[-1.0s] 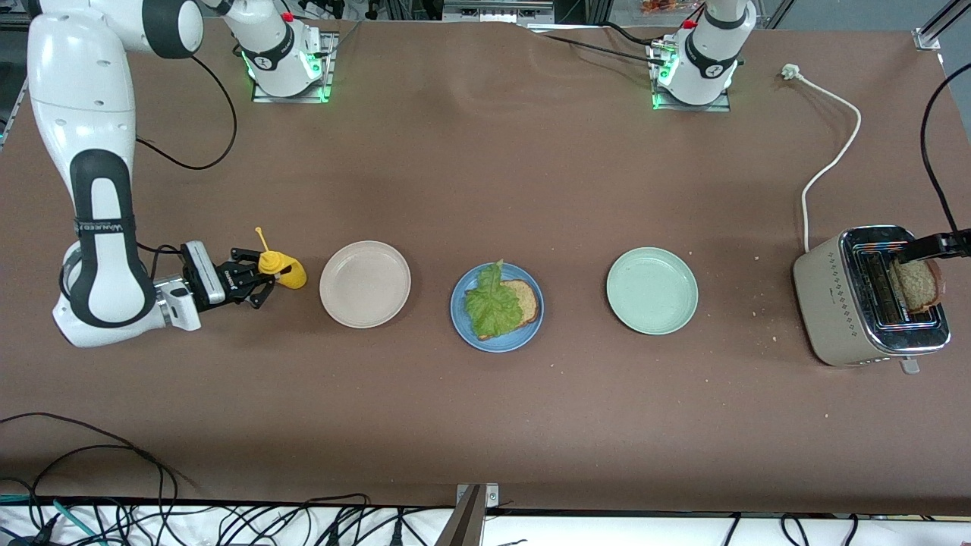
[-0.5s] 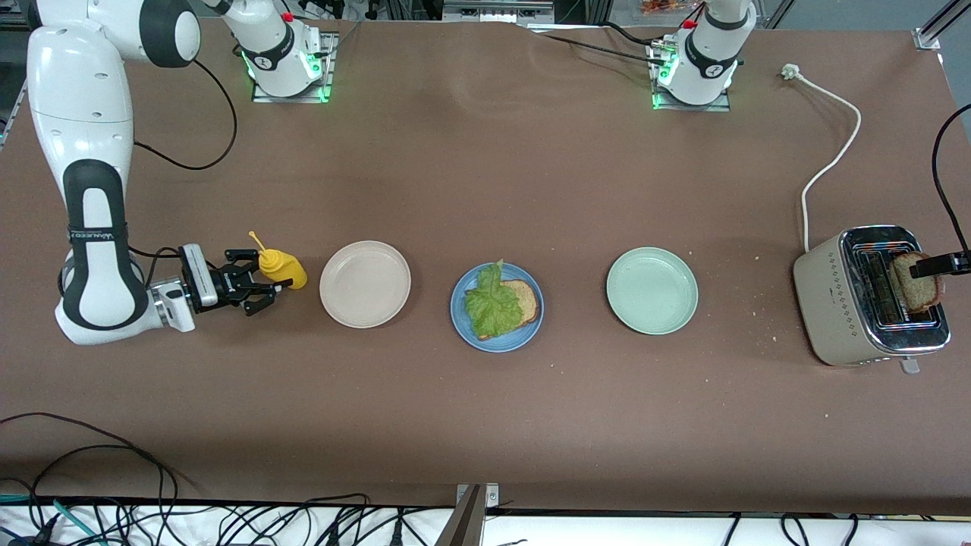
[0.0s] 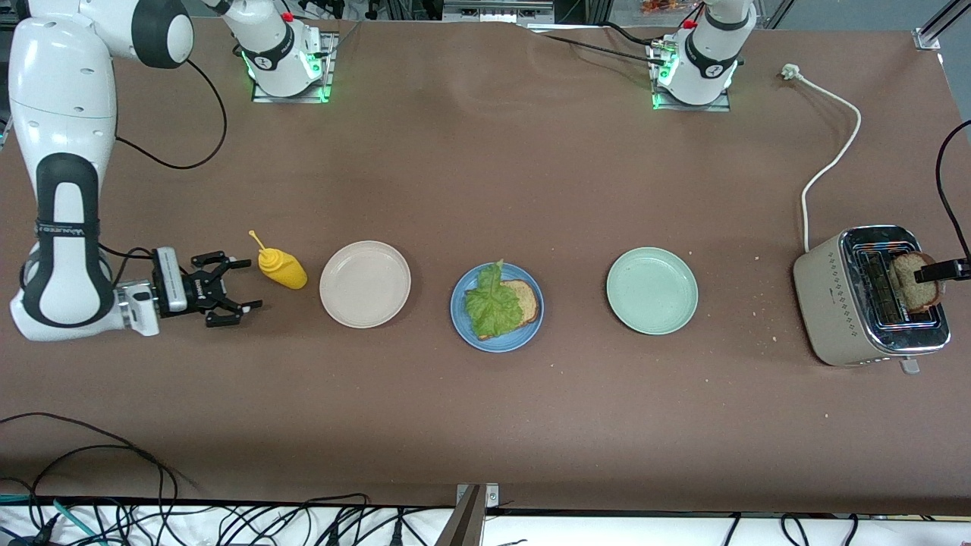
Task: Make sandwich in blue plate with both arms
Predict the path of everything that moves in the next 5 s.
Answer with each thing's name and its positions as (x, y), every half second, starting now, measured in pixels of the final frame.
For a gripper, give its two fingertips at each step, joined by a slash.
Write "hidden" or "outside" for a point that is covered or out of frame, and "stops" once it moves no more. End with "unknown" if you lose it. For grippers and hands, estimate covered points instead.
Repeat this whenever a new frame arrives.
slice of bread: (913, 284) (913, 284) (923, 279) (938, 270) (917, 271) (889, 272) (769, 278) (650, 283) (574, 281) (509, 282) (487, 296)
robot's left gripper: (920, 276)/(969, 272) (922, 278)/(946, 277) (938, 279)/(944, 279) outside outside (922, 255)/(927, 257) (778, 268)/(783, 269) (671, 270)/(675, 271) (589, 262)/(592, 262) (524, 273)/(527, 273) (503, 287)/(506, 287)
robot's right gripper: (260, 302)/(250, 264) (216, 314)/(212, 271) (176, 311)/(184, 262) (159, 295)/(176, 247) (149, 240)/(182, 204) (142, 186)/(195, 178) (74, 172)/(132, 170) (77, 168)/(135, 167) (69, 188)/(128, 189) (68, 189)/(127, 189) (54, 185)/(115, 186)

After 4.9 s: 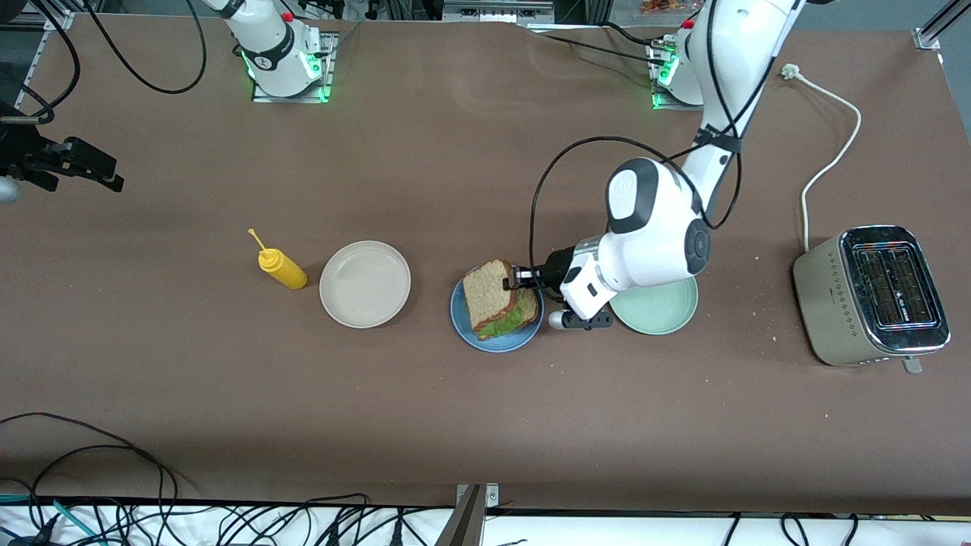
robot's left gripper: (505, 284)/(508, 284) (497, 295)/(500, 295) (502, 304)/(520, 303) (509, 309)/(542, 306) (561, 328)/(592, 323) (617, 297)/(646, 293) (703, 261)/(746, 265) (791, 196)/(856, 199) (844, 173)/(913, 169) (829, 186)/(897, 183) (818, 183)/(886, 182)

